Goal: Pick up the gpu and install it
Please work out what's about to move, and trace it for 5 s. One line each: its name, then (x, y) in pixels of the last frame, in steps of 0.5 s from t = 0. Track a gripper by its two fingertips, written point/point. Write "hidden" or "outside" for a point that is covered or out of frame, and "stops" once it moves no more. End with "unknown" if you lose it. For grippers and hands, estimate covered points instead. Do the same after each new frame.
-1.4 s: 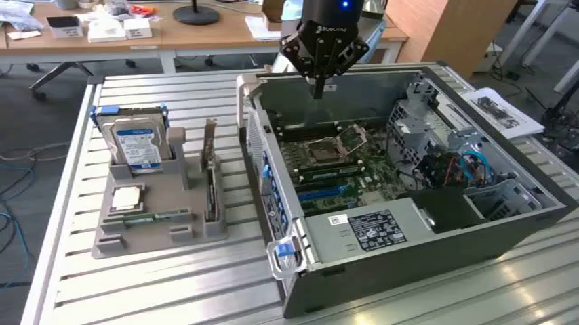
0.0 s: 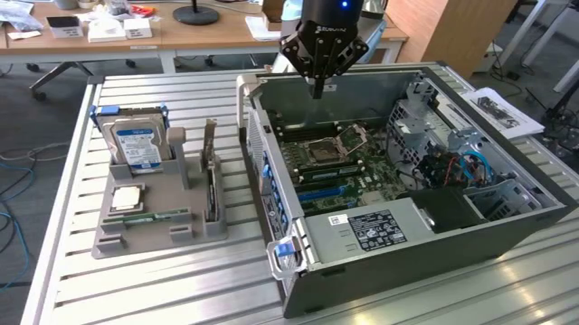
gripper: (315, 95)/(314, 95) (311, 96)/(311, 96) (307, 96)/(306, 96) (302, 97)/(301, 97) (296, 97)/(295, 97) (289, 98)/(289, 98) (282, 98)/(282, 98) (273, 99)/(273, 99) (264, 100)/(263, 100) (254, 101)/(254, 101) (245, 102)/(245, 102)

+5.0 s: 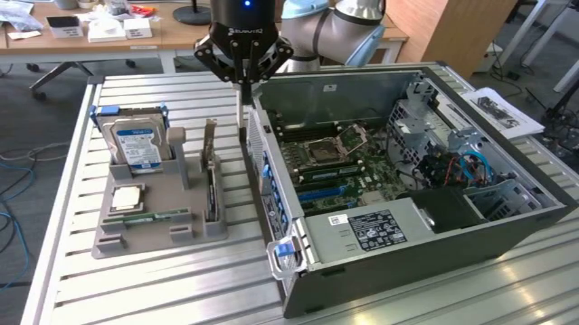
gripper: (245, 102)/(245, 102) (236, 103)/(235, 103) (226, 104)/(226, 104) (219, 105)/(218, 105) (211, 106)/(211, 106) (205, 107)/(205, 107) (205, 107)/(205, 107) (205, 107)/(205, 107) (204, 109)/(204, 109) (203, 112)/(202, 112) (201, 115)/(200, 115)

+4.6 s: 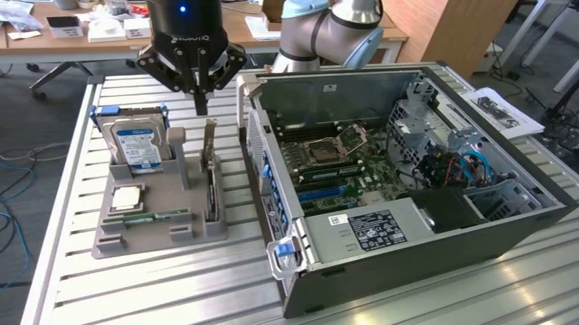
gripper: (202, 113)/(202, 113) (200, 116)/(200, 116) (198, 119)/(198, 119) (196, 122)/(195, 122) (196, 123)/(195, 123) (196, 123)/(195, 123) (196, 123)/(195, 123) (201, 123)/(189, 123) (208, 121)/(183, 123) stops

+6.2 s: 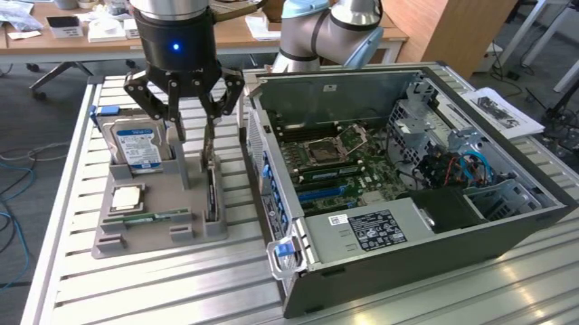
gripper: (211, 135)/(184, 137) (212, 140)/(185, 142) (212, 144)/(186, 147) (213, 149)/(187, 151) (213, 153)/(188, 155) (214, 157)/(188, 159) (214, 161)/(189, 163) (214, 165)/(190, 167) (215, 168)/(191, 171) (215, 172)/(192, 174) (216, 175)/(192, 178)

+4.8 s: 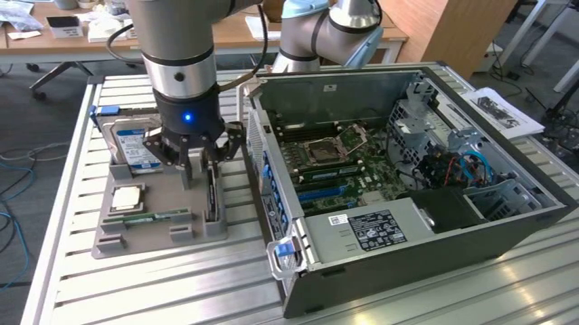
gripper: (216, 174)/(192, 177) (216, 176)/(192, 178) (218, 176)/(195, 178) (223, 175)/(199, 178) (227, 175)/(204, 178) (227, 176)/(204, 178) (227, 178)/(204, 180) (225, 178)/(203, 180) (225, 181)/(203, 183) stops

